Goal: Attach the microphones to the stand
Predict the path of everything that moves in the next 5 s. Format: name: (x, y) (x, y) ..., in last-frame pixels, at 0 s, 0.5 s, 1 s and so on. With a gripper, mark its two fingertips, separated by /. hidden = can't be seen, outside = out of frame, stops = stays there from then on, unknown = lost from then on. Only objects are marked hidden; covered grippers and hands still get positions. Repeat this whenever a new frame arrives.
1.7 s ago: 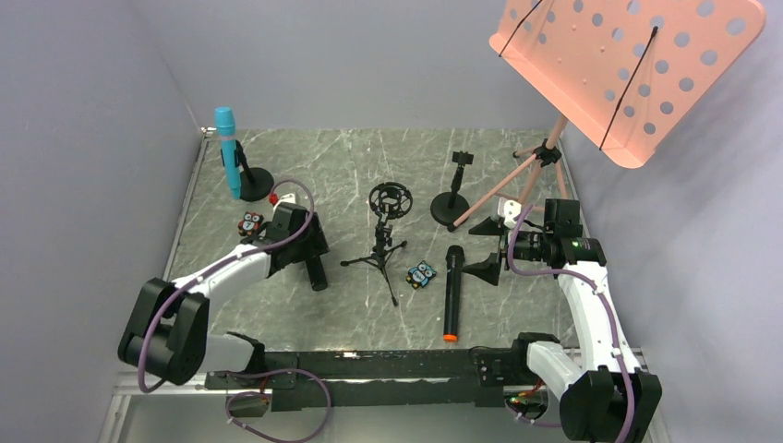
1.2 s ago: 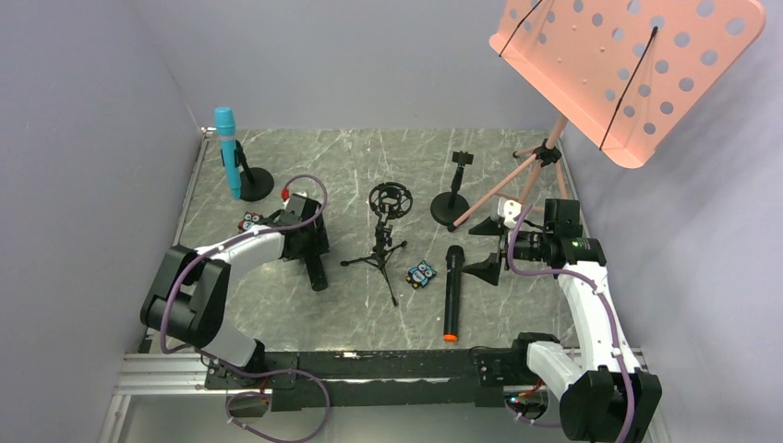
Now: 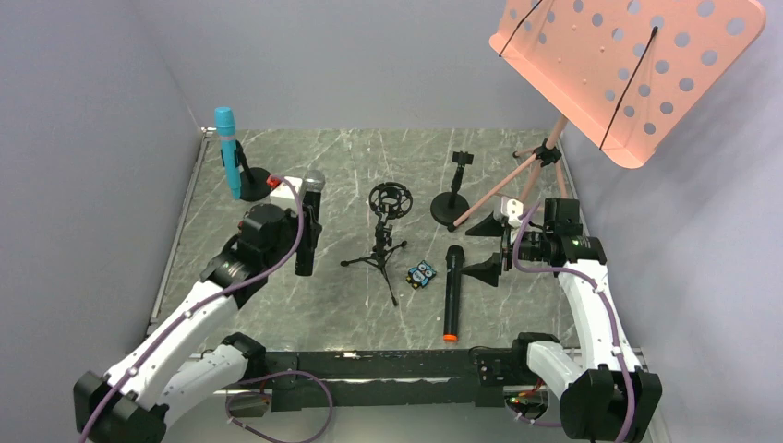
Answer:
black microphone with silver mesh head: (308, 223) (369, 215) (419, 208) (422, 207) (425, 206) (421, 197) (402, 172) (390, 160) stops
robot's left gripper: (306, 224)/(319, 226) (378, 215)/(386, 227) (427, 210)/(433, 223) (430, 210)/(436, 223) (431, 209)/(437, 222) (431, 208)/(438, 221) (356, 198)/(382, 229) (313, 243)/(344, 261) stops
robot's right gripper: (460, 269)/(466, 233) (440, 258)/(435, 220) (424, 210)/(422, 180) (423, 202)/(418, 182) (419, 201)/(415, 186) (418, 200)/(415, 185) (394, 162)/(395, 144) (370, 156)/(375, 139) (365, 151)/(370, 134) (364, 156)/(368, 141) (368, 152)/(374, 138)

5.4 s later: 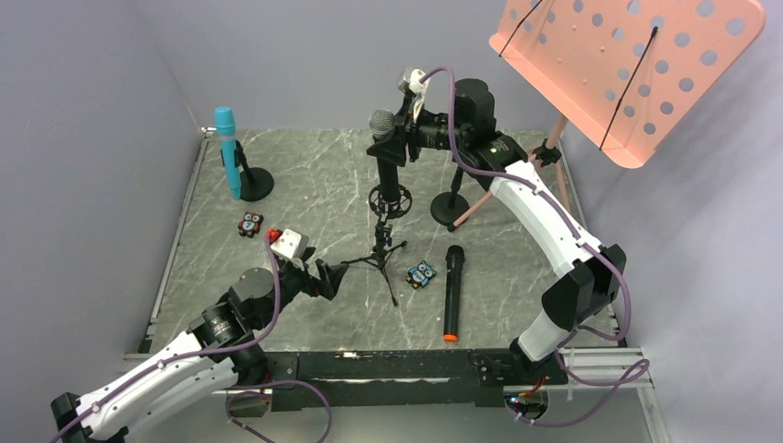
black microphone with silver mesh head: (385, 155) (385, 154) (390, 160) (394, 176) (398, 193) (399, 202) stops
robot's left gripper: (315, 249)/(346, 264) (317, 250)/(348, 265) (317, 249)/(348, 264) (318, 248)/(349, 263) (320, 248)/(351, 263) (321, 250)/(352, 265) (339, 251)/(365, 271) (347, 252)/(372, 274) (353, 241)/(377, 267) (362, 233)/(383, 258) (373, 228)/(389, 248)
robot's right gripper: (367, 150)/(373, 136) (366, 147)/(372, 134) (372, 152)/(379, 139) (378, 168)/(385, 155) (380, 188)/(386, 174) (381, 199)/(386, 186) (379, 207)/(388, 181) (399, 211)/(407, 178) (438, 240)/(441, 200) (448, 269)/(451, 233) (449, 269)/(451, 233)

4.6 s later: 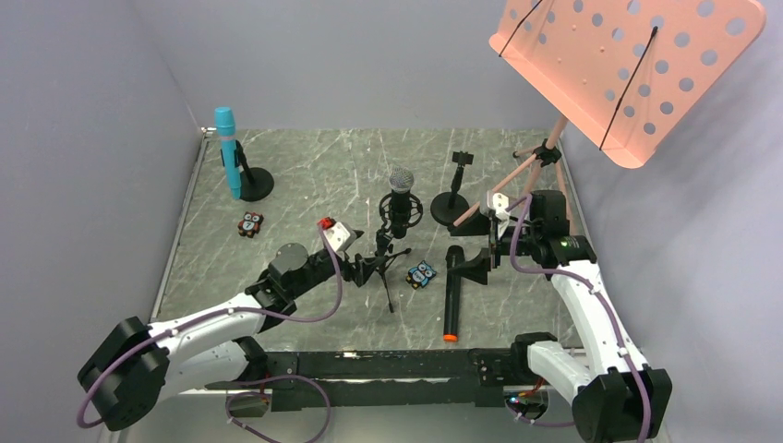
black microphone with silver mesh head: (400, 202) (400, 201) (398, 197) (360, 173) (331, 126) (325, 119) (317, 126) stops
black tripod stand with shock mount: (388, 245) (388, 245) (385, 241) (349, 216) (324, 174) (318, 167) (313, 172) stops
robot's left gripper: (363, 233)/(384, 257) (373, 228)/(389, 246) (382, 229)/(387, 235) (347, 203)/(353, 208) (323, 153)/(330, 157) (317, 144)/(323, 147) (310, 157)/(316, 161) (305, 163)/(322, 171) (291, 178)/(320, 188) (285, 195)/(315, 203) (291, 228)/(318, 236)
robot's right gripper: (448, 269)/(451, 233) (449, 269)/(451, 233) (450, 269)/(452, 233) (450, 269)/(452, 232) (450, 267)/(453, 232) (450, 268)/(453, 234) (450, 268)/(453, 234) (451, 268)/(454, 233) (452, 267)/(455, 232) (459, 253)/(469, 220) (441, 179)/(473, 162)

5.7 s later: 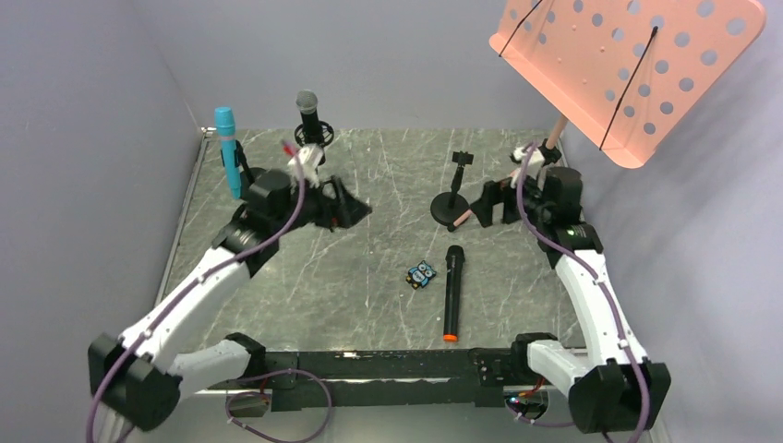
black round-base stand with clip: (453, 192) (453, 192) (453, 192) (453, 192) (448, 191) (421, 193) (390, 229) (377, 257) stops
robot's left gripper: (344, 205)/(370, 208) (430, 164)/(458, 169) (448, 158)/(469, 163) (456, 159)/(470, 162) (456, 158)/(463, 160) (424, 158)/(429, 161) (392, 198)/(397, 203) (371, 234)/(375, 239) (348, 218)/(373, 245) (384, 263)/(407, 292) (442, 277)/(473, 292)
robot's right gripper: (471, 205)/(502, 193) (487, 226)/(516, 215) (486, 226)/(515, 215) (486, 226)/(515, 214) (485, 226)/(514, 214) (484, 227)/(514, 214) (478, 236)/(503, 219) (475, 242)/(497, 222) (474, 243)/(495, 223) (475, 243)/(498, 223) (484, 232)/(512, 218)

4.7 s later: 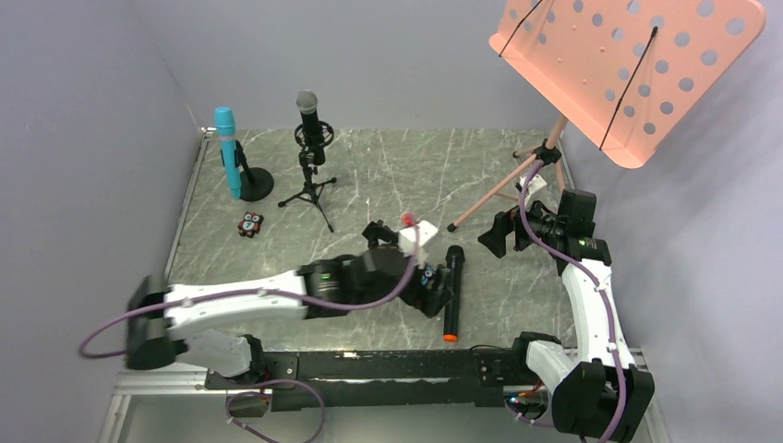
black microphone with orange end: (453, 292) (453, 292) (453, 292) (442, 294) (439, 270) (445, 204) (455, 180) (455, 180) (444, 194) (432, 211) (409, 214)
robot's left gripper: (422, 270)/(451, 294) (443, 283)/(472, 295) (440, 295)/(461, 303) (434, 297)/(446, 303) (433, 273)/(445, 279) (439, 210)/(452, 214) (454, 185)/(466, 191) (453, 183)/(468, 192) (419, 179)/(432, 204) (432, 194)/(443, 215) (436, 198)/(440, 207)
robot's right gripper: (480, 237)/(505, 221) (487, 229)/(516, 217) (490, 227)/(520, 216) (489, 227)/(519, 216) (477, 237)/(499, 217) (455, 252)/(462, 222) (439, 234)/(440, 214) (438, 227)/(437, 219) (433, 244)/(435, 234) (430, 257)/(431, 246) (428, 260)/(428, 249)

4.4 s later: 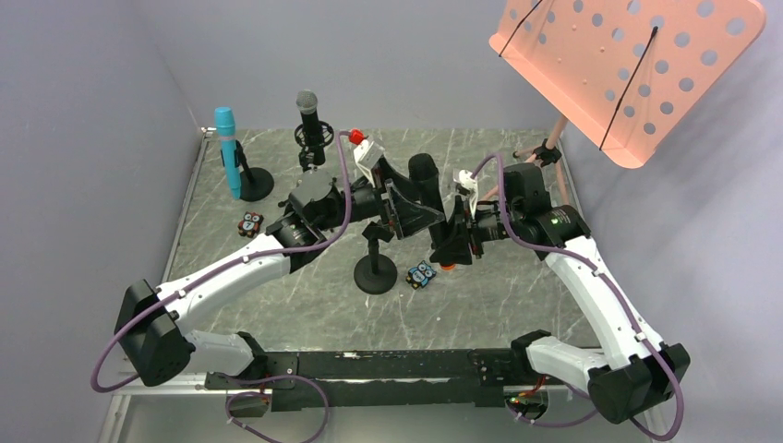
black microphone with orange end: (434, 210) (412, 213) (389, 217) (339, 235) (309, 249) (313, 243) (331, 225) (337, 216) (331, 223) (325, 231) (323, 233)
robot's left gripper: (432, 193)/(443, 215) (436, 198)/(441, 208) (420, 200)/(425, 210) (336, 218)/(344, 233) (312, 235)/(323, 248) (316, 231)/(327, 245) (334, 210)/(345, 224) (350, 201)/(360, 216) (330, 216)/(341, 231) stops
robot's right gripper: (430, 257)/(431, 245) (428, 260)/(428, 249) (428, 260)/(431, 226) (422, 257)/(416, 218) (392, 248)/(381, 215) (386, 247)/(376, 221) (384, 241)/(380, 233) (389, 252)/(376, 223) (389, 250)/(379, 227) (388, 268)/(378, 244) (393, 251)/(387, 224)

